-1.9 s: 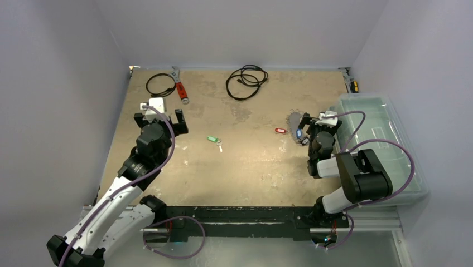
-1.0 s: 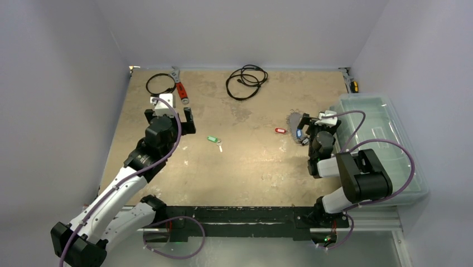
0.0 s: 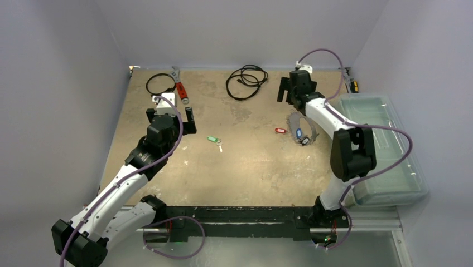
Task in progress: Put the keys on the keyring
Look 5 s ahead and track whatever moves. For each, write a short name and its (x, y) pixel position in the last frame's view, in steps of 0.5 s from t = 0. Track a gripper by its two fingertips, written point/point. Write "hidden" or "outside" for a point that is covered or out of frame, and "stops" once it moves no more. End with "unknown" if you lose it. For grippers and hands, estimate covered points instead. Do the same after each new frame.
large metal keyring with tagged keys: (302, 129) (302, 129) (302, 128) (302, 128) (302, 128) (302, 127) (302, 126) (302, 126) (302, 123) (295, 111) (282, 105)
robot's left gripper: (167, 117)/(192, 116) (167, 117)/(193, 116) (170, 117)/(195, 117) (172, 116)/(197, 118) (174, 117)/(198, 119) (175, 117)/(199, 119) (175, 117)/(199, 119) (175, 117)/(199, 119) (174, 114)/(198, 117) (172, 112)/(196, 115) (180, 106)/(203, 112)
robot's right gripper: (283, 96)/(303, 99) (285, 106)/(294, 107) (295, 104)/(303, 105) (296, 109)/(301, 110) (297, 109)/(299, 109) (297, 107)/(297, 107) (296, 107)/(297, 107) (297, 107)/(297, 107) (298, 101)/(298, 101) (295, 91)/(295, 91) (288, 85)/(288, 85)

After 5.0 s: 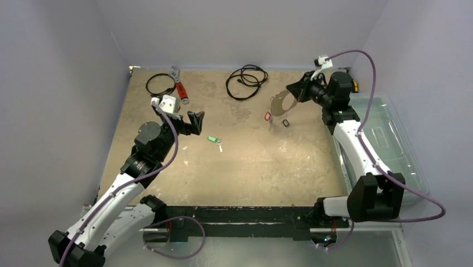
large metal keyring with tagged keys: (282, 105) (262, 111) (259, 137) (251, 136) (250, 140) (242, 135) (234, 130) (234, 143) (232, 139) (236, 143) (238, 148)
robot's left gripper: (181, 106)/(203, 112) (209, 105)/(223, 122) (225, 115)/(230, 131) (235, 120)/(236, 129) (233, 117)/(235, 130) (228, 117)/(231, 131) (229, 121)/(231, 131) (229, 122)/(230, 130) (229, 123)/(231, 131) (230, 124)/(230, 129) (230, 129)/(230, 130)
robot's right gripper: (287, 86)/(287, 86) (271, 93)/(271, 93) (260, 115)/(260, 115) (256, 124)/(256, 124) (247, 111)/(247, 111) (238, 117)/(238, 117) (236, 121)/(236, 121) (234, 123)/(234, 123) (231, 124)/(231, 124) stops

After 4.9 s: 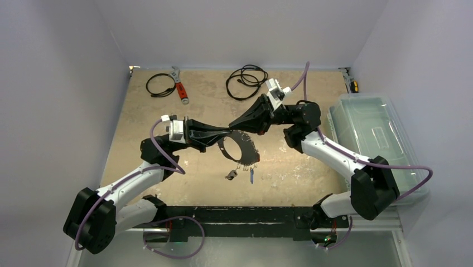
large metal keyring with tagged keys: (239, 149) (230, 144) (229, 143) (229, 145) (231, 150) (230, 150) (229, 150) (229, 152) (230, 152) (231, 150) (231, 148)
robot's left gripper: (230, 129)/(230, 130) (231, 129)/(231, 131) (231, 131)/(231, 132) (233, 133)/(234, 135) (235, 139)/(235, 140) (235, 138)/(235, 139) (234, 137)/(235, 138) (234, 137)/(234, 138) (230, 127)/(233, 141) (234, 130)/(235, 137) (235, 135)/(235, 136)
robot's right gripper: (229, 127)/(229, 127) (228, 133)/(225, 124) (230, 128)/(230, 112) (235, 133)/(234, 120) (237, 139)/(235, 127) (236, 140)/(235, 133) (236, 141)/(235, 136) (235, 139)/(235, 138) (234, 138)/(234, 137) stops

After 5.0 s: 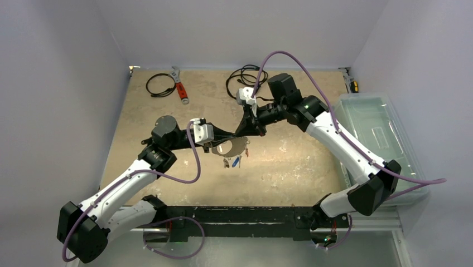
large metal keyring with tagged keys: (231, 148) (228, 142) (215, 132) (203, 127) stops
key with green tag: (215, 142) hidden (215, 142) (215, 142) (215, 142) (215, 142) (215, 142) (215, 142) (216, 142) (220, 139) (226, 133)
robot's left gripper: (235, 135)/(235, 136) (233, 131)/(233, 132) (222, 122)/(223, 123) (203, 112)/(204, 113) stops
robot's right gripper: (235, 135)/(235, 135) (236, 139)/(235, 127) (238, 121)/(244, 105) (232, 121)/(239, 109) (224, 136)/(229, 131) (215, 135)/(220, 132) (215, 140)/(220, 136) (216, 142)/(220, 139) (218, 141)/(219, 141) (222, 138)/(222, 138) (227, 128)/(227, 128)

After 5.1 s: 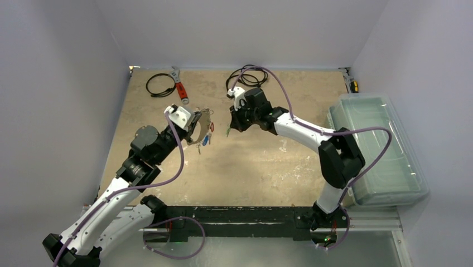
large metal keyring with tagged keys: (200, 128) (209, 132) (216, 138) (220, 140) (222, 141) stops
key with green tag: (228, 131) (242, 117) (250, 112) (244, 120) (237, 129) (232, 131) (231, 132) (231, 132) (231, 132) (235, 130) (236, 130)
robot's left gripper: (200, 112)/(201, 113) (212, 118)/(212, 119) (220, 124)/(221, 125) (224, 126)/(225, 127) (227, 128)/(227, 129) stops
robot's right gripper: (231, 125)/(231, 125) (246, 110)/(246, 110) (252, 106)/(252, 106) (245, 117)/(245, 117) (239, 122)/(239, 122) (232, 127)/(232, 127) (231, 127)/(231, 127) (231, 125)/(231, 125) stops

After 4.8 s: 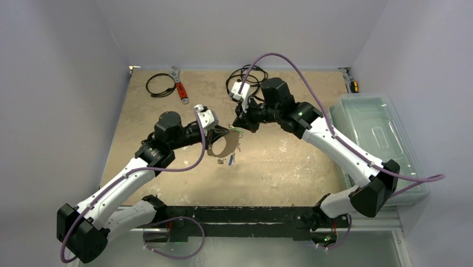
key with green tag: (236, 130) (236, 131) (236, 132) (235, 133) (233, 133) hidden hidden hidden (229, 120) stops
robot's right gripper: (233, 123)/(233, 123) (234, 121)/(234, 120) (235, 121)/(240, 110) (238, 127)/(243, 115) (233, 137)/(239, 121) (229, 136)/(239, 119) (229, 132)/(241, 115) (233, 127)/(246, 110) (234, 119)/(249, 102) (236, 109)/(253, 92) (241, 116)/(251, 99)

